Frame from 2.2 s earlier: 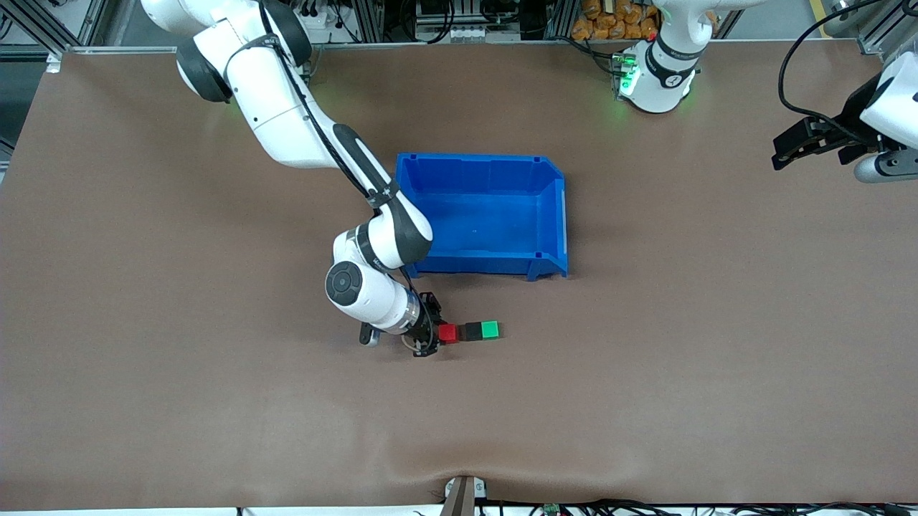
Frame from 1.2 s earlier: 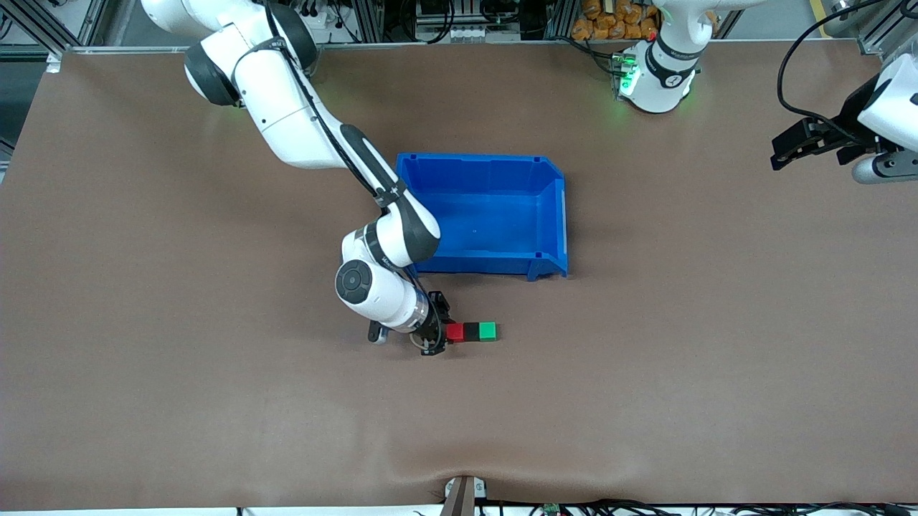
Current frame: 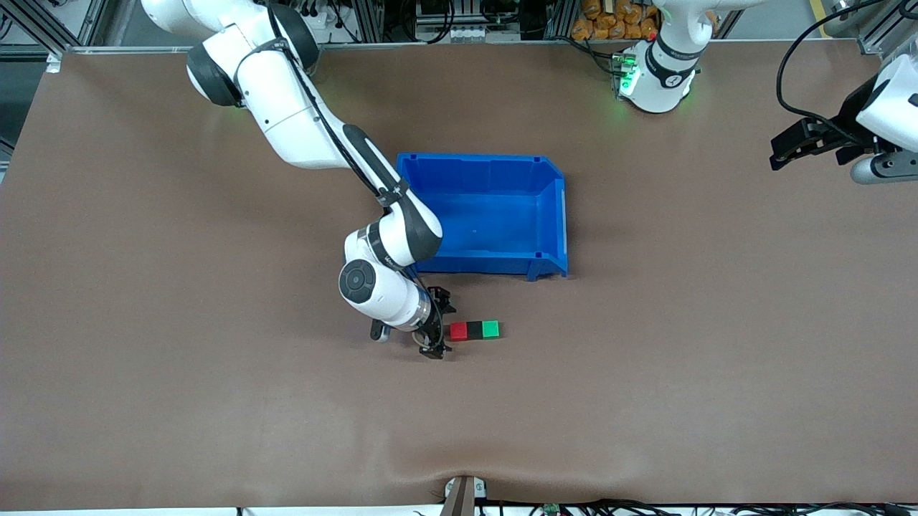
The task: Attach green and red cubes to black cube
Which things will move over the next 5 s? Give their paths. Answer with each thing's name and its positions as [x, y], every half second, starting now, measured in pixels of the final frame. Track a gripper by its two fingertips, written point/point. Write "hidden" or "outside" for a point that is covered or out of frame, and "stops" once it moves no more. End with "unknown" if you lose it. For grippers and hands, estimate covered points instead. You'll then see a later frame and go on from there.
left gripper: [452, 350]/[456, 311] [450, 352]/[454, 310] [443, 358]/[449, 316] [433, 365]/[440, 323] [418, 372]/[427, 329] [408, 375]/[416, 332] [395, 376]/[401, 331] [384, 372]/[385, 326] [373, 363]/[370, 317] [357, 356]/[348, 309] [333, 349]/[320, 301]

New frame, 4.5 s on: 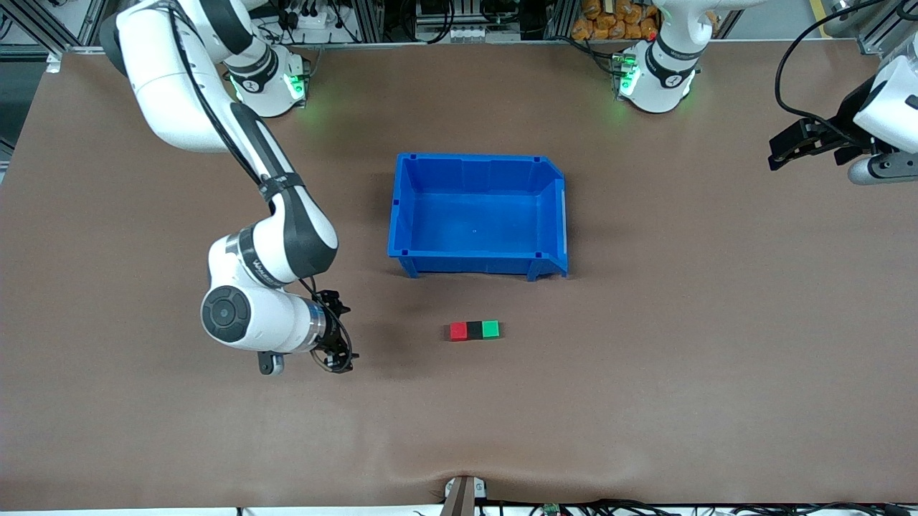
left gripper: [359, 357]/[350, 310] [335, 349]/[322, 302] [312, 342]/[295, 294] [291, 336]/[271, 289] [273, 331]/[250, 285] [253, 326]/[230, 281] [231, 317]/[203, 275] [204, 303]/[171, 268] [184, 292]/[148, 264] [168, 282]/[132, 260] [155, 271]/[118, 252]

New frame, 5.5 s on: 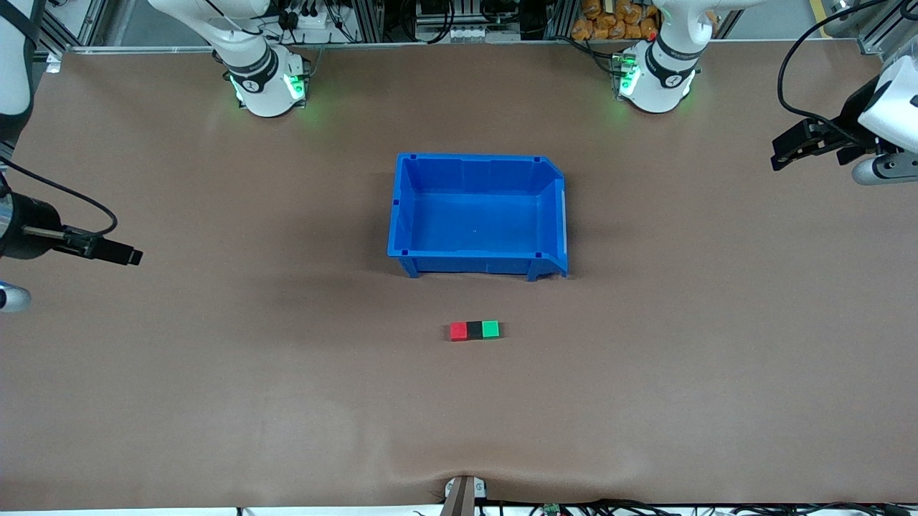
left gripper: [141, 258]/[103, 244] [127, 246]/[89, 236] [114, 235]/[76, 229] [97, 216]/[56, 215] [89, 205]/[22, 203] [81, 189]/[12, 189] [75, 175]/[5, 175] [77, 163]/[6, 165] [79, 151]/[7, 154] stops

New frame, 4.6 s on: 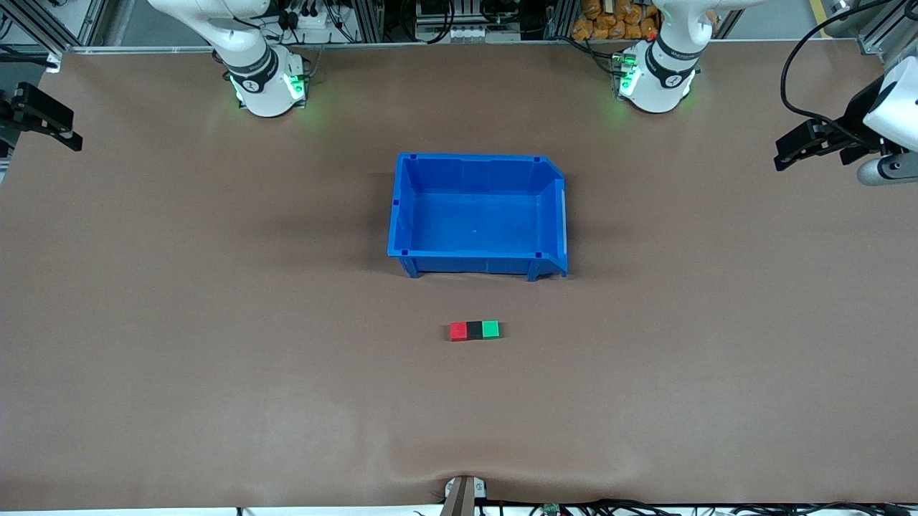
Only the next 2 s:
left gripper: [80, 145]/[9, 151] [80, 145]/[9, 151] [76, 150]/[5, 155] [87, 157]/[15, 162] [96, 159]/[24, 165]

